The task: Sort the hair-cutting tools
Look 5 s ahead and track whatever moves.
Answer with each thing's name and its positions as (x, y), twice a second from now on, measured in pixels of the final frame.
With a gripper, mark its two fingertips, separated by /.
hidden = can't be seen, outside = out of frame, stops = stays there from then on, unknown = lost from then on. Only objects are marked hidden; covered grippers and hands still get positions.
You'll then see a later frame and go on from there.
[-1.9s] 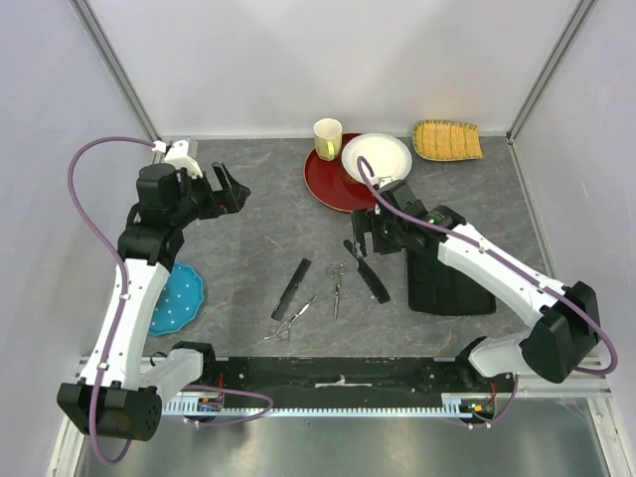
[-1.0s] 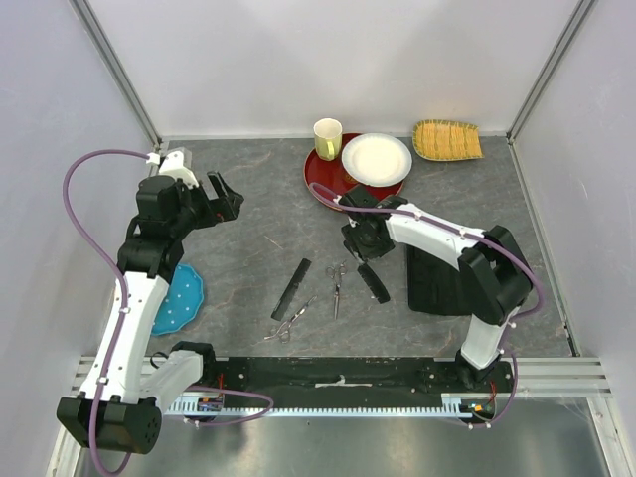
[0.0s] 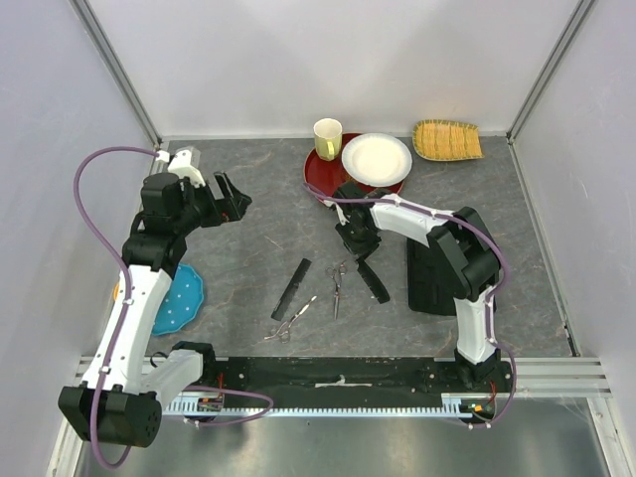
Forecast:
black comb with handle: (368, 272) (368, 272) (368, 272) (368, 272) (367, 273) (362, 274) (356, 274) (346, 276) (342, 274) (321, 262) (305, 263)
robot's left gripper: (219, 203)/(248, 198) (222, 204)/(251, 199) (230, 209)/(257, 205) (244, 225)/(268, 218) (263, 240)/(281, 230) (285, 246)/(301, 236) (302, 254)/(317, 244) (320, 250)/(330, 242) (332, 240)/(332, 240) (310, 223)/(310, 223) (290, 229)/(290, 229)
robot's right gripper: (358, 261)/(363, 258) (357, 261)/(362, 259) (358, 261)/(362, 259) (357, 262)/(359, 260) (357, 261)/(359, 260) (352, 261)/(354, 261) (347, 257)/(348, 256) (335, 258)/(336, 257) (328, 257)/(336, 254) (368, 247)/(390, 245) (404, 264)/(424, 263)

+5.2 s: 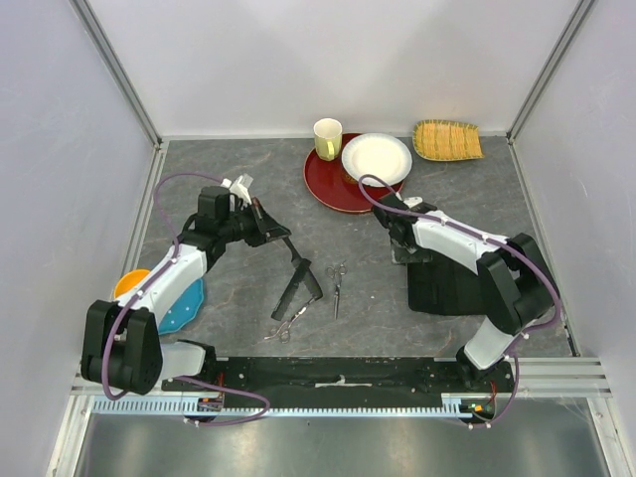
black comb with handle: (302, 266) (300, 271) (297, 275) (293, 281) (289, 277) (289, 277) (293, 280) (286, 275) (276, 270) (272, 269) (270, 268)
black zip tool case: (450, 277) (450, 278) (449, 278) (397, 278) (383, 275) (380, 274) (383, 273) (382, 274) (384, 272) (389, 268) (399, 260)
robot's left gripper: (289, 232)/(289, 232) (287, 238)/(287, 238) (285, 240)/(285, 240) (282, 245)/(282, 245) (275, 239)/(275, 239) (276, 241)/(276, 241) (283, 243)/(283, 243) (278, 241)/(278, 241) (261, 234)/(261, 234) stops
robot's right gripper: (406, 263)/(423, 263) (402, 265)/(414, 265) (409, 266)/(409, 266) (360, 267)/(360, 267) (342, 250)/(360, 251) (388, 231)/(403, 232) (422, 259)/(430, 261) (385, 233)/(406, 236) (345, 293)/(345, 293) (338, 303)/(338, 303) (352, 256)/(352, 256)

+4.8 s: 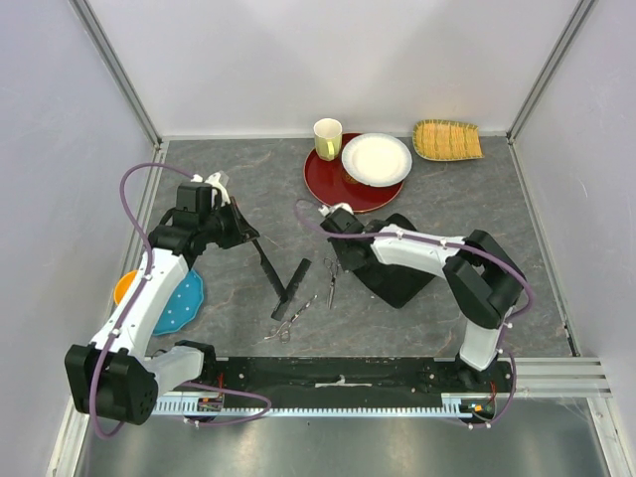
black comb with handle: (270, 268) (270, 268) (279, 268) (283, 267) (288, 263) (299, 197) (311, 165) (320, 142) (319, 139) (324, 144) (361, 189)
robot's left gripper: (257, 234)/(257, 234) (257, 234)/(257, 234) (267, 231)/(267, 231) (272, 230)/(272, 230) (276, 225)/(276, 225) (271, 163)/(271, 163) (283, 125)/(283, 125) (288, 115)/(288, 115) (287, 113)/(287, 113) (285, 131)/(287, 119) (287, 209)/(299, 199)
robot's right gripper: (350, 265)/(350, 265) (362, 233)/(373, 232) (443, 233)/(457, 237) (442, 265)/(447, 266) (441, 238)/(460, 248) (392, 191)/(414, 204) (351, 164)/(362, 174) (348, 152)/(354, 160) (348, 148)/(350, 152) (347, 150)/(347, 150) (404, 183)/(404, 183)

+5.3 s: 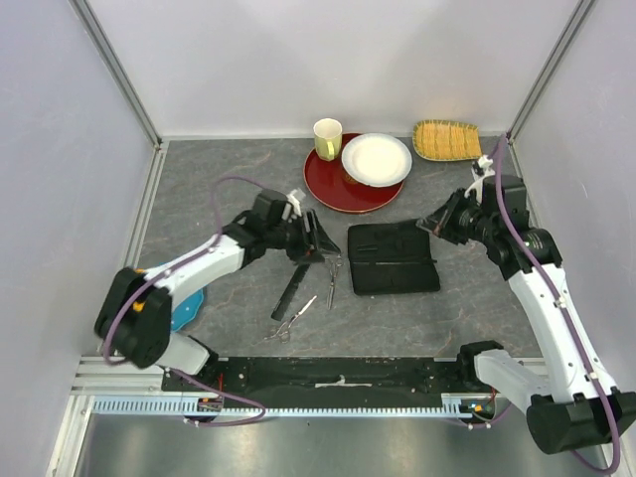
black comb with handle: (393, 228) (399, 252) (401, 259) (399, 267) (396, 276) (391, 276) (380, 275) (366, 272) (363, 273) (365, 275) (371, 277)
black zip tool case: (393, 258) (392, 259) (392, 259) (384, 255) (374, 248) (374, 248) (374, 248) (374, 248) (374, 249) (376, 250) (380, 251)
robot's left gripper: (324, 257)/(338, 249) (350, 270)/(358, 267) (353, 272)/(353, 272) (335, 253)/(335, 253) (333, 252)/(333, 252) (333, 253)/(333, 253) (334, 253)/(334, 253) (334, 253)/(334, 253) (334, 253)/(334, 253) (336, 256)/(336, 256) (343, 265)/(343, 265)
robot's right gripper: (419, 223)/(419, 223) (430, 260)/(430, 260) (430, 262)/(430, 262) (428, 270)/(428, 270) (425, 274)/(425, 274) (419, 276)/(419, 276) (407, 274)/(407, 274) (390, 272)/(390, 272) (387, 268)/(397, 275) (404, 277)/(420, 287) (412, 246)/(429, 254)

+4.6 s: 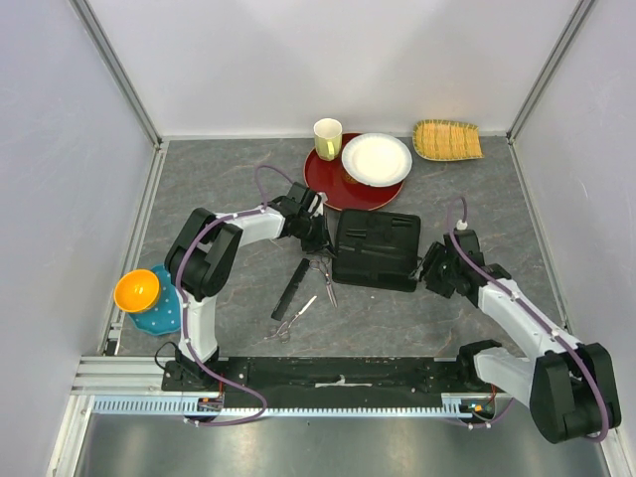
silver scissors with finger rest: (291, 321) (291, 321) (291, 321) (291, 321) (291, 321) (291, 321) (292, 321) (295, 320) (298, 308) (313, 267) (319, 241)
robot's left gripper: (336, 256)/(336, 256) (340, 266)/(347, 265) (275, 225)/(291, 220) (223, 244)/(242, 234) (222, 254)/(241, 244) (219, 255)/(238, 245) (219, 256)/(238, 245) (224, 256)/(243, 245) (233, 258)/(251, 248) (245, 249)/(263, 241) (283, 243)/(294, 243)
robot's right gripper: (410, 277)/(425, 286) (407, 244)/(425, 250) (345, 261)/(366, 259) (308, 298)/(331, 294) (289, 311)/(309, 318) (295, 311)/(308, 320) (300, 312)/(309, 318) (303, 315)/(303, 315) (309, 301)/(309, 301) (323, 260)/(323, 260) (338, 228)/(338, 228)

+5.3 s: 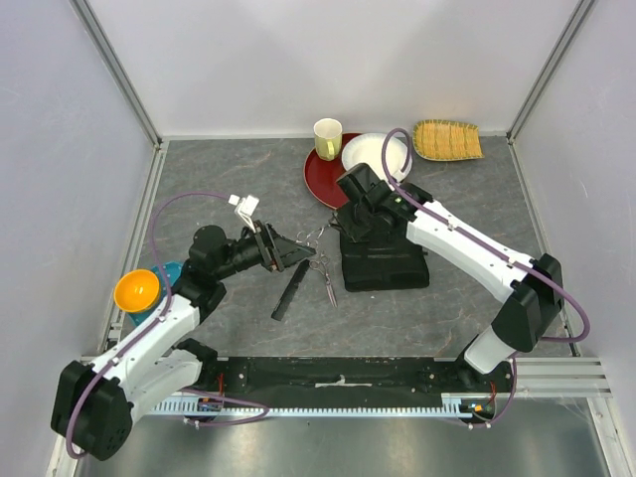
silver scissors with finger rest: (319, 233) (314, 222) (311, 219) (334, 212) (346, 229) (339, 219) (340, 221) (341, 222) (344, 224) (349, 220) (351, 220)
robot's left gripper: (303, 246)/(313, 248) (299, 237)/(310, 236) (308, 232)/(308, 232) (322, 225)/(322, 225) (334, 239)/(334, 239) (327, 227)/(327, 227) (329, 230)/(329, 230) (332, 229)/(332, 229) (338, 232)/(338, 232) (346, 228)/(346, 228) (350, 228)/(350, 228)
robot's right gripper: (334, 223)/(334, 223) (327, 216)/(327, 216) (320, 211)/(322, 215) (384, 189)/(403, 217) (410, 223)/(429, 234) (408, 228)/(429, 235) (409, 229)/(426, 235) (405, 227)/(420, 234) (405, 228)/(420, 235) (414, 230)/(428, 235) (418, 237)/(423, 239)

